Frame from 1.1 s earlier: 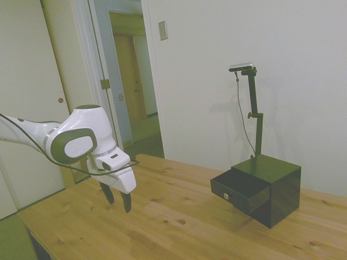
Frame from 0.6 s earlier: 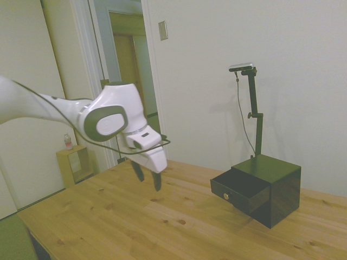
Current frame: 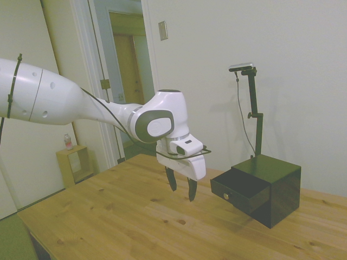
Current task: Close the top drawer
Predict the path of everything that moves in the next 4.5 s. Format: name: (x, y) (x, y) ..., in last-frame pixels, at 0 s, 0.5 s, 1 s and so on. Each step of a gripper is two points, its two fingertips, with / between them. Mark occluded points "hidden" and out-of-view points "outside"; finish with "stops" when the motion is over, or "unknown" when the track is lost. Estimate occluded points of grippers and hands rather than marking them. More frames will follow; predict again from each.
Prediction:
black top drawer with round knob: (243, 188) (243, 188) (243, 188) (243, 188) (243, 188) (243, 188) (249, 184) (257, 180) (261, 178) (261, 178)
gripper: (192, 198)/(176, 189) (206, 206)/(190, 194) (212, 209)/(196, 195) (214, 206)/(205, 198) (214, 202)/(211, 199) (220, 196)/(220, 196) (226, 188)/(226, 188) (238, 186)/(238, 186) (242, 183)/(242, 183) (234, 184)/(234, 184)

